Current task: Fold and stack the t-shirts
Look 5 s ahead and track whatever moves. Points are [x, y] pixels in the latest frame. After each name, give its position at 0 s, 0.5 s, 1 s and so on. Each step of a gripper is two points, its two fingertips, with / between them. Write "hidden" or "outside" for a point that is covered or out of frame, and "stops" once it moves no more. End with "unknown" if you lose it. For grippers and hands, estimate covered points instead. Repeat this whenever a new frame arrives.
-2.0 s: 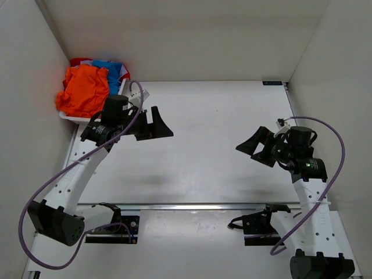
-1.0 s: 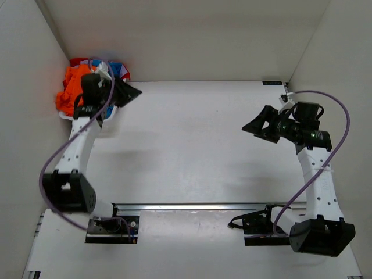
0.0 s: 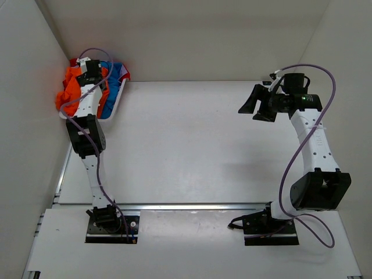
orange t-shirt: [83, 91] [84, 91] [133, 47] [178, 81] [170, 154] [170, 154] [171, 154] [171, 139] [173, 113] [184, 146] [190, 148]
robot's left gripper: [86, 94]/[96, 90] [89, 96]/[89, 96] [116, 27]/[116, 27] [159, 87]/[168, 82] [147, 150]/[158, 143] [126, 179]/[141, 173] [134, 172]/[141, 169] [136, 113]/[136, 113] [114, 86]/[114, 86] [112, 92]/[112, 92] [136, 124]/[146, 116]
robot's right gripper: [240, 111]/[253, 117] [239, 115]/[252, 122] [242, 124]/[253, 130] [237, 131]/[249, 135] [208, 144]/[219, 145] [206, 175]/[217, 174] [204, 176]/[205, 176] [224, 122]/[225, 123] [264, 104]/[265, 104] [269, 98]/[270, 98] [256, 87]/[268, 88]

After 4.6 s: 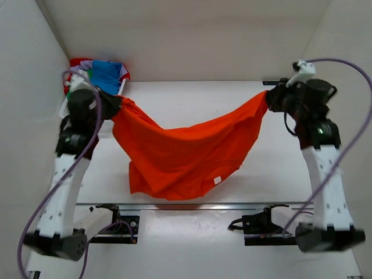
orange t-shirt: [185, 153] [191, 147] [197, 140] [200, 137] [200, 135] [204, 124] [217, 118] [209, 151] [203, 162] stops
robot's left gripper: [120, 97]/[120, 97] [135, 122]/[145, 114] [126, 131]/[137, 125] [123, 135]/[133, 129] [128, 130]/[128, 130] [124, 94]/[124, 94] [114, 75]/[114, 75] [130, 118]/[134, 106] [133, 132]/[139, 124] [149, 128]/[159, 122] [158, 127]/[162, 124]
robot's right gripper: [264, 94]/[265, 94] [253, 90]/[264, 91] [203, 150]/[210, 149] [175, 178]/[188, 174] [171, 175]/[172, 174] [219, 109]/[221, 109] [296, 84]/[298, 84] [253, 111]/[254, 111] [251, 134]/[252, 134] [246, 137]/[247, 137] [244, 137]/[245, 137]

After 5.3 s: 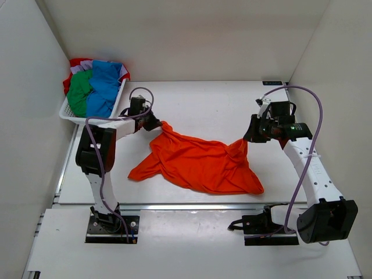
orange t-shirt: [202, 163] [211, 128] [212, 114] [201, 137] [203, 80] [195, 111] [211, 145] [197, 148] [191, 112] [193, 123] [195, 149]
robot's left gripper: [161, 124]/[161, 124] [132, 55]/[132, 55] [102, 70]/[102, 70] [130, 84]/[130, 84] [122, 56]/[122, 56] [131, 125]/[131, 125] [117, 86]/[117, 86] [130, 88]/[130, 88] [112, 53]/[112, 53] [134, 152]/[134, 152] [136, 174]/[136, 174]
robot's right gripper: [244, 138]/[245, 138] [276, 84]/[278, 84] [306, 79]/[308, 78] [265, 60]/[266, 60] [282, 42]/[283, 43] [264, 120]/[265, 121] [310, 86]/[312, 86] [263, 79]/[264, 79] [292, 51]/[293, 51] [261, 143]/[263, 143] [258, 174]/[259, 174]

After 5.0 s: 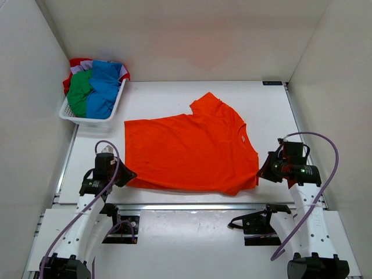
robot's left gripper: [136, 174]/[136, 174] [132, 175]/[132, 175] [132, 170]/[132, 170] [131, 168]/[131, 168] [124, 153]/[132, 145] [131, 149]/[138, 142] [129, 128]/[138, 121] [128, 123]/[138, 116] [129, 122]/[139, 116] [130, 120]/[139, 116] [134, 122]/[139, 119]
robot's right gripper: [258, 174]/[259, 174] [251, 165]/[253, 166] [251, 146]/[253, 147] [249, 139]/[250, 140] [248, 119]/[254, 120] [232, 120]/[237, 121] [231, 128]/[238, 130] [235, 135]/[242, 137] [231, 106]/[242, 109] [223, 95]/[235, 99] [217, 102]/[228, 105]

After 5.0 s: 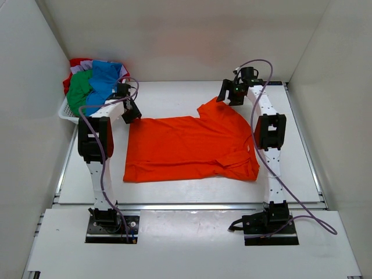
orange t-shirt: [194, 146] [195, 145] [195, 146] [193, 153] [192, 156] [192, 157] [192, 158] [193, 151] [190, 148] stops
robot's left gripper: [133, 122]/[139, 118] [137, 121]/[137, 121] [137, 117]/[137, 117] [134, 132]/[134, 132] [133, 144]/[133, 144] [127, 154]/[132, 152] [136, 152]/[143, 149] [144, 158]/[149, 156] [174, 187]/[180, 185] [170, 180]/[181, 175] [141, 184]/[153, 178]
robot's right gripper: [217, 102]/[229, 105] [220, 106]/[221, 106] [229, 99]/[230, 100] [236, 130]/[237, 130] [240, 140]/[241, 140] [242, 158]/[249, 159] [237, 164]/[241, 165] [230, 159]/[233, 160] [219, 116]/[225, 117] [223, 123]/[238, 126] [193, 189]/[207, 189]

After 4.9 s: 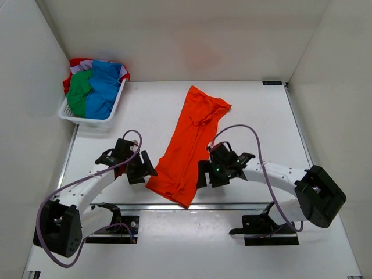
orange t-shirt: [189, 148] [189, 148] [189, 149] [192, 144] [194, 139] [194, 133] [195, 131] [195, 131] [195, 130] [194, 144] [193, 148]
robot's left gripper: [146, 180]/[157, 175] [141, 184]/[153, 178] [153, 187]/[153, 187] [158, 198]/[158, 198] [163, 164]/[163, 164] [170, 134]/[170, 134] [165, 129]/[172, 124] [162, 167]/[170, 161] [173, 156]/[173, 156] [175, 165]/[175, 165] [172, 176]/[172, 176]
robot's right gripper: [197, 185]/[212, 185] [178, 193]/[191, 194] [191, 200]/[192, 200] [202, 204]/[203, 204] [208, 174]/[210, 174] [210, 152]/[211, 152] [213, 138]/[224, 143] [206, 171]/[218, 178] [206, 167]/[207, 168] [212, 165]/[214, 166] [215, 183]/[216, 183]

